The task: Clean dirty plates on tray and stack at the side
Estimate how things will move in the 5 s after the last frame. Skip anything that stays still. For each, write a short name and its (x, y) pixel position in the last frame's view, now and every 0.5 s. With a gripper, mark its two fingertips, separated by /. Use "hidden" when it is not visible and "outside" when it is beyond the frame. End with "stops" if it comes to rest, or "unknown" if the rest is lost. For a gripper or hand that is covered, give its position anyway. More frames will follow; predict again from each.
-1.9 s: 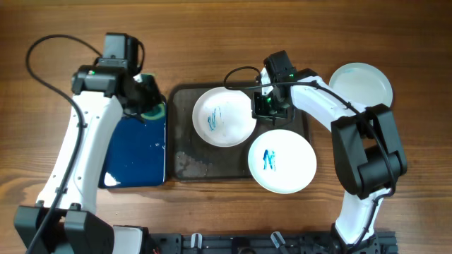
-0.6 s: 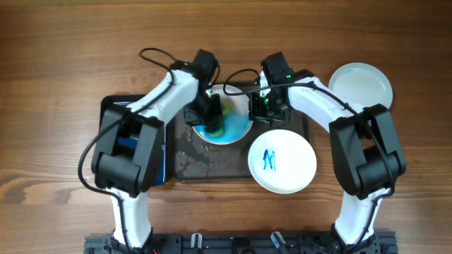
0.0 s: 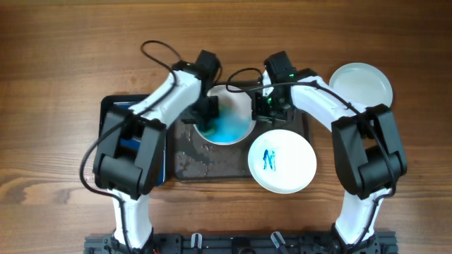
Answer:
white plate with blue marks: (225, 115) (226, 113) (227, 111) (225, 117) (224, 122) (226, 121) (230, 117) (234, 113) (235, 111) (233, 112) (231, 113)
green and yellow sponge: (210, 120) (224, 117) (237, 114) (224, 117) (211, 121) (183, 119) (155, 120) (152, 116) (190, 107) (239, 105) (242, 110)
robot's left gripper: (206, 123)/(206, 123) (250, 127)/(250, 127) (234, 115)/(234, 115) (207, 111)/(207, 111) (205, 122)/(205, 122) (197, 109)/(197, 109) (144, 120)/(144, 120) (141, 120)/(141, 120) (187, 102)/(187, 102) (241, 112)/(241, 112) (240, 113)/(240, 113)
robot's right gripper: (254, 118)/(254, 118) (260, 117)/(260, 117) (258, 118)/(258, 118) (254, 120)/(254, 120) (253, 122)/(253, 122) (255, 121)/(256, 121) (261, 109)/(261, 109) (266, 109)/(267, 109) (267, 106)/(267, 106) (263, 106)/(264, 106) (261, 106)/(262, 106)

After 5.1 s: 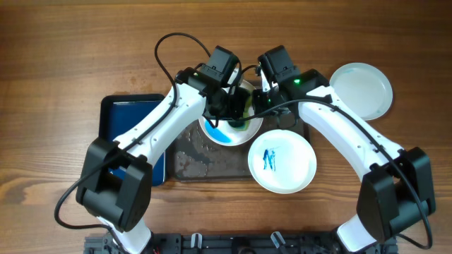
white plate with blue marks: (231, 113) (230, 113) (230, 109) (227, 111) (196, 114) (164, 117) (138, 116) (131, 105) (131, 103) (151, 101) (232, 72)
green and yellow sponge: (242, 110) (225, 107) (213, 86) (142, 90) (112, 97) (82, 104) (57, 110) (55, 111) (54, 111) (60, 110) (87, 104)
robot's left gripper: (239, 113)/(239, 113) (221, 106)/(221, 106) (207, 90)/(207, 90) (133, 90)/(134, 90) (97, 89)/(97, 89) (59, 107)/(59, 107) (52, 114)/(52, 113) (48, 115)/(48, 115) (48, 115)/(48, 115) (48, 116)/(48, 115) (54, 113)/(54, 113)
robot's right gripper: (261, 106)/(262, 106) (261, 107)/(262, 107) (260, 108)/(261, 108) (260, 110)/(261, 110) (249, 111)/(249, 111) (205, 111)/(205, 110) (164, 103)/(164, 102) (147, 89)/(147, 89) (131, 90)/(131, 90) (127, 90)/(127, 90) (189, 85)/(189, 85)

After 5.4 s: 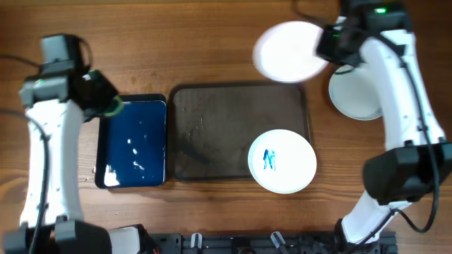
white plate with blue marks: (292, 52) (357, 82) (359, 86) (361, 91) stops
white plate with blue marks: (282, 162) (282, 162) (282, 162) (282, 162) (282, 162) (282, 162) (282, 162) (282, 162) (280, 159) (266, 142) (243, 130)
green and yellow sponge: (107, 99) (133, 97) (133, 97) (133, 97) (133, 97) (133, 97) (133, 96) (133, 96) (134, 96) (136, 96) (168, 94)
robot's left gripper: (105, 100)/(105, 100) (129, 95)/(129, 95) (129, 96)/(129, 96) (129, 97)/(129, 97) (129, 97)/(129, 97) (129, 97)/(129, 97) (129, 95)/(129, 95) (129, 95)/(129, 95) (129, 96)/(129, 96) (129, 97)/(129, 96) (166, 97)/(166, 97)
robot's right gripper: (332, 59)/(332, 59) (397, 110)/(397, 110) (379, 116)/(379, 116) (380, 106)/(390, 119) (374, 78)/(376, 79) (316, 112)/(349, 132) (274, 178)/(306, 197) (290, 179)/(310, 197) (305, 172)/(311, 179) (298, 164)/(298, 164) (270, 140)/(270, 140)

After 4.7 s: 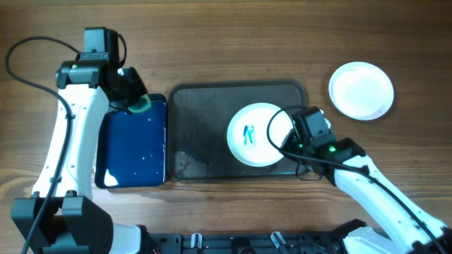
white plate with blue marks: (260, 135) (240, 129) (240, 130) (239, 131) (239, 132) stops
green and yellow sponge: (137, 97) (189, 102) (231, 124) (230, 131) (234, 134) (254, 141) (228, 125) (218, 130) (220, 129) (218, 126) (201, 115)
robot's left gripper: (134, 96)/(135, 96) (191, 101)/(191, 101) (228, 127)/(229, 127) (234, 135)/(234, 135) (210, 132)/(210, 132) (263, 146)/(263, 146) (218, 125)/(218, 125) (219, 136)/(219, 137) (250, 148)/(250, 148) (210, 131)/(210, 131) (194, 106)/(195, 106)
robot's right gripper: (289, 147)/(289, 147) (268, 139)/(269, 139) (268, 140)/(269, 140) (268, 142)/(268, 142) (263, 145)/(264, 145) stops

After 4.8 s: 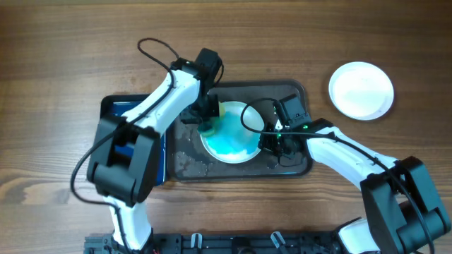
white plate with blue marks: (232, 132) (246, 140) (235, 129) (224, 119) (208, 109) (168, 104) (149, 100) (134, 90) (131, 84) (131, 85) (133, 92)
green and yellow sponge: (210, 119) (181, 106) (149, 100) (117, 94) (88, 91) (68, 99) (53, 107) (37, 109) (23, 116) stops
robot's left gripper: (202, 121)/(203, 121) (176, 104)/(176, 104) (150, 105)/(150, 105) (127, 103)/(127, 103) (83, 91)/(83, 91) (62, 99)/(62, 99) (50, 104)/(50, 104) (26, 106)/(27, 106) (13, 114)/(13, 113) stops
robot's right gripper: (263, 146)/(264, 146) (278, 145)/(278, 145) (280, 122)/(280, 123) (259, 113)/(260, 113) (245, 102)/(245, 102) (199, 93)/(200, 93) (181, 86)/(182, 86) (156, 78)/(157, 78) (134, 64)/(135, 64) (128, 66)/(128, 66) (130, 66)/(130, 66)

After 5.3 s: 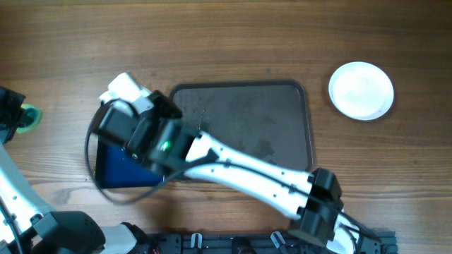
white plate with blue marks: (138, 101) (232, 64) (367, 78) (364, 83) (361, 89) stops
green and yellow sponge: (26, 118) (76, 86) (126, 79) (126, 79) (126, 78) (129, 98) (134, 121) (142, 135) (145, 142) stops
robot's left gripper: (17, 115)/(17, 115) (73, 88)/(73, 88) (123, 81)/(123, 81) (123, 79)/(123, 79) (123, 79)/(123, 79) (123, 81)/(124, 81) (140, 125)/(140, 125) (145, 142)/(146, 142) (124, 150)/(153, 131) (102, 123)/(142, 106) (86, 178)/(130, 165)
robot's right gripper: (153, 96)/(154, 96) (269, 61)/(270, 61) (405, 90)/(405, 90) (401, 106)/(401, 107) (380, 111)/(392, 122) (373, 103)/(373, 103) (341, 75)/(343, 76) (309, 95)/(312, 95) (312, 90)/(320, 91) (378, 88)/(393, 88) (383, 144)/(440, 148)

